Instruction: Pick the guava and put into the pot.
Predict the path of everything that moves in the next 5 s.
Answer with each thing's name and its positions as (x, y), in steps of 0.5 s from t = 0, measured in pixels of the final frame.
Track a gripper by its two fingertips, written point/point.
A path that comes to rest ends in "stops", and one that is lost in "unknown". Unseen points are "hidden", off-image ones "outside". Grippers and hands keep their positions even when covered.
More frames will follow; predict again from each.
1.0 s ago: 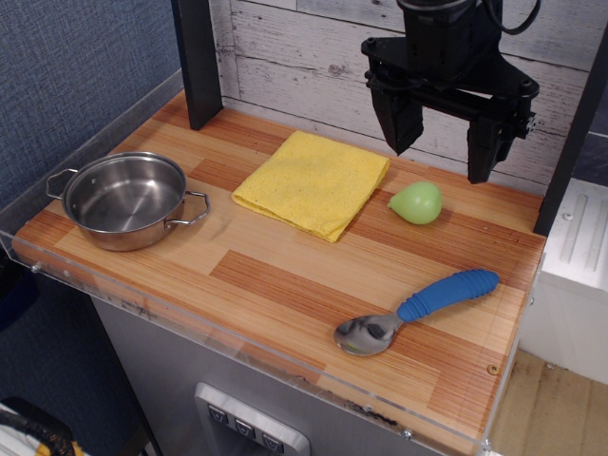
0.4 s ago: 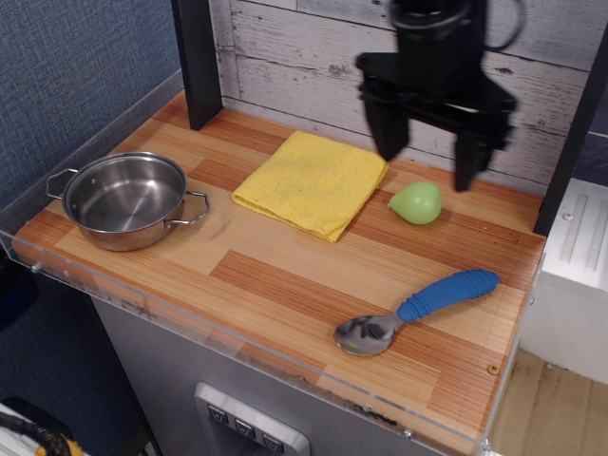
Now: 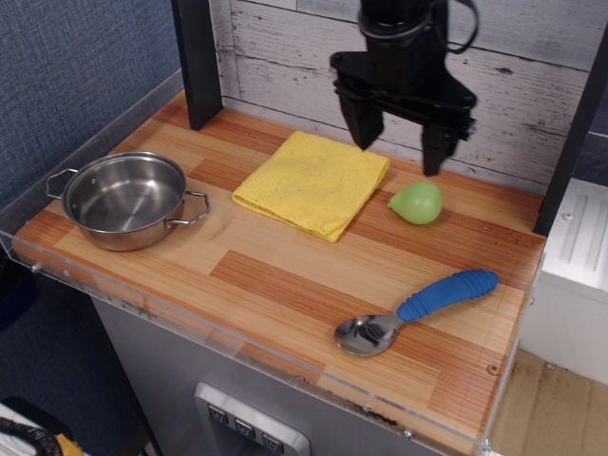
green toy guava: (417, 202) (419, 203) (427, 207) (434, 210) (430, 210) (437, 190) (454, 156) (331, 103) (179, 90) (86, 135) (67, 168)
black robot gripper: (364, 148)/(430, 175) (387, 162)/(449, 190) (408, 195)/(468, 222) (401, 213)/(462, 239) (399, 222)/(454, 244) (410, 203)/(460, 222) (427, 171)/(480, 189) (304, 117)/(360, 136) (153, 105)/(207, 120) (66, 151)/(118, 159) (47, 185)/(96, 191)

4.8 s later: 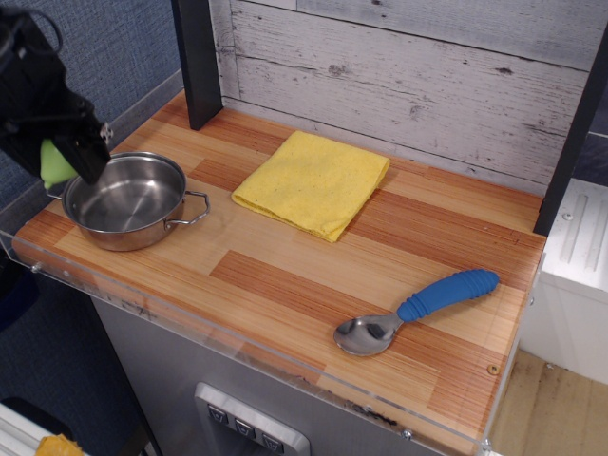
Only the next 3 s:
green toy guava: (62, 161) (75, 180) (106, 173) (126, 181) (146, 189) (165, 197) (170, 208)
steel pot with two handles: (126, 200) (126, 200) (125, 201) (135, 201) (145, 201) (155, 201) (161, 204)
black robot gripper: (42, 177)/(92, 183) (54, 197)/(102, 203) (87, 188)/(131, 195) (106, 196)/(150, 202) (125, 203)/(169, 210) (144, 210)/(187, 218) (140, 219)/(192, 225)

